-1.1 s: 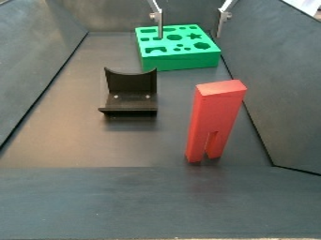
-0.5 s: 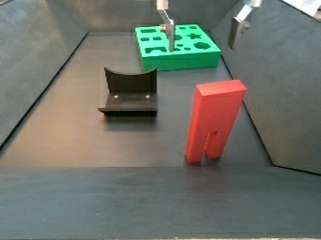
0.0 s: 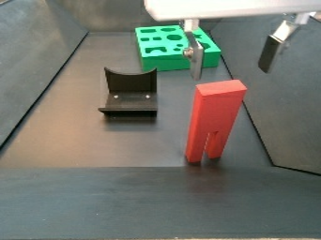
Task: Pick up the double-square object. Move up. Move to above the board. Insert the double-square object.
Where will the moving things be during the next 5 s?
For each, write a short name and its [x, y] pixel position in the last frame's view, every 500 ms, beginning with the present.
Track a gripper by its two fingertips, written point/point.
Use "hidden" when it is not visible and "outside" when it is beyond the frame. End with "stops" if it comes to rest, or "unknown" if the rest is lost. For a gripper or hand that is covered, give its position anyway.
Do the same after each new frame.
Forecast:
red double-square object: [215, 119] [215, 119] [218, 118] [220, 120] [224, 119] [228, 95] [230, 54] [223, 22] [206, 0] [196, 0] [190, 0]
gripper: [198, 74]/[257, 69] [195, 96]/[249, 89] [209, 108]/[231, 104] [212, 110]/[235, 106] [215, 111]/[238, 107] [221, 84]/[246, 81] [217, 40]/[247, 37] outside outside outside outside

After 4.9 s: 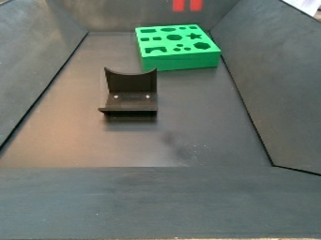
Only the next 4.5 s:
red double-square object: [190, 0] hidden hidden [174, 0] [165, 0] [151, 1] [143, 7] [144, 11] [150, 10] [153, 12]
gripper: outside outside outside outside outside outside outside outside outside outside/[159, 0]

